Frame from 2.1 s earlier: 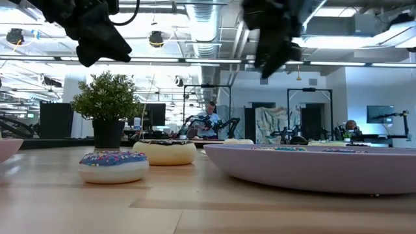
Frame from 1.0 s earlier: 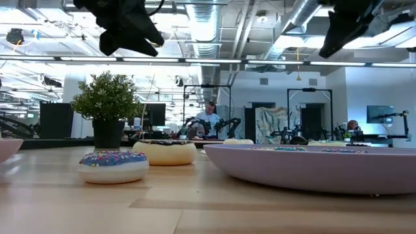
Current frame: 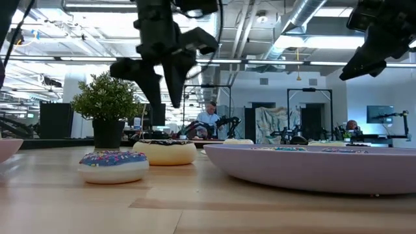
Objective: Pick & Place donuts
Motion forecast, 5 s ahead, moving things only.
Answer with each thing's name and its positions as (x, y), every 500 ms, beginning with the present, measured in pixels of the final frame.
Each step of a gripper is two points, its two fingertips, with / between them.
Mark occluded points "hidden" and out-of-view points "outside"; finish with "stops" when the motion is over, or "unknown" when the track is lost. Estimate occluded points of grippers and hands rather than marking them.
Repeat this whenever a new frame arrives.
chocolate-frosted donut: (164, 153) (164, 153) (164, 153) (164, 153) (161, 153) (159, 153) (155, 144) (145, 70) (64, 24) (6, 30) hidden
robot's left gripper: (160, 113)/(176, 109) (159, 120)/(173, 117) (159, 121)/(176, 117) (153, 136)/(167, 136) (149, 146)/(158, 148) (145, 156)/(153, 159) (139, 155)/(147, 156) (134, 78)/(150, 74) (4, 25)/(41, 23) outside outside
robot's right gripper: (344, 74)/(341, 79) (344, 74)/(341, 80) (344, 74)/(341, 80) (344, 74)/(341, 79) (343, 73)/(340, 79) (342, 71)/(339, 77) (342, 71)/(339, 77) (342, 72)/(339, 77) (342, 72)/(339, 77) (343, 72)/(338, 76) (334, 57)/(330, 63)

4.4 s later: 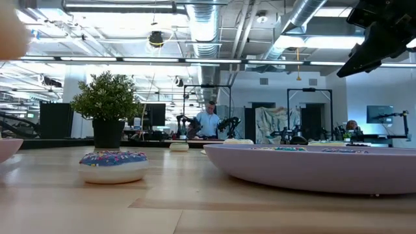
robot's right gripper: (343, 72)/(338, 77) (335, 60)/(332, 66) (333, 56)/(330, 63) stops

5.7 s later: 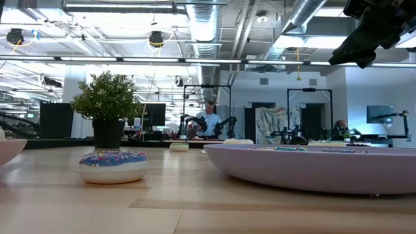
pink plate: (10, 150) (10, 150) (10, 150) (11, 150) (12, 151) (11, 151) (10, 150) (10, 150) (10, 150) (17, 152) (25, 154)
light blue frosted donut: (2, 135) (2, 135) (2, 135) (3, 135) (4, 135) (3, 135) (2, 135) (2, 135) (2, 135) (9, 135) (17, 135)

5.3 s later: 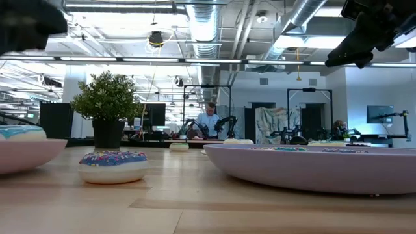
robot's left gripper: outside (40, 21)/(40, 21) (146, 10)/(146, 10) (192, 69)/(192, 69) (150, 53)/(150, 53) (125, 56)/(125, 56) (119, 62)/(119, 62) (116, 64)/(116, 64) (114, 65)/(114, 65) (111, 66)/(111, 66) (106, 67)/(106, 67)
robot's right gripper: (328, 60)/(326, 65) (328, 59)/(326, 66) (321, 48)/(320, 56) (322, 60)/(320, 66) (252, 69)/(258, 73) (192, 94)/(208, 98) (160, 118)/(180, 125) (169, 135)/(190, 137) (175, 145)/(194, 142) (178, 146)/(188, 145) (176, 146)/(179, 146)

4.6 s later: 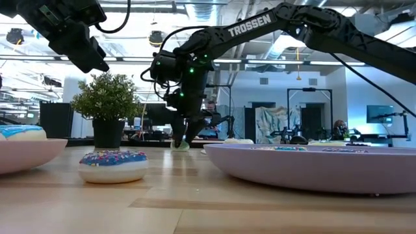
small green-frosted donut: (180, 146) (179, 143) (207, 84) (269, 105) (331, 125) (342, 135) (349, 151) (353, 160) (351, 160) stops
robot's right gripper: (176, 147)/(183, 146) (178, 141)/(179, 141) (209, 82)/(209, 82) (268, 68)/(268, 68) (343, 114)/(344, 115) (343, 136)/(345, 137) (347, 136)/(355, 139) (351, 126)/(362, 131) (338, 68)/(360, 82) (294, 56)/(306, 64) (318, 71)/(330, 66)

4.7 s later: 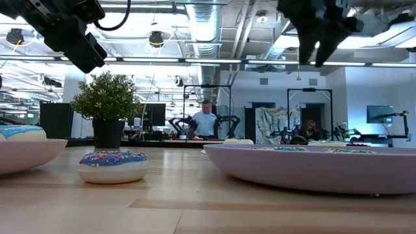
robot's left gripper: (105, 62)/(105, 62) (119, 57)/(119, 57) (163, 41)/(163, 41) (214, 44)/(214, 44) (245, 60)/(248, 58) (236, 98)/(249, 96) (241, 133)/(254, 131) (239, 142)/(251, 140) (239, 141)/(251, 140) (240, 141)/(247, 141) (240, 141)/(247, 141)
robot's right gripper: (304, 64)/(317, 67) (324, 86)/(335, 83) (330, 95)/(343, 95) (330, 92)/(333, 101) (330, 80)/(332, 92) (328, 87)/(334, 99) (325, 87)/(336, 101) stops

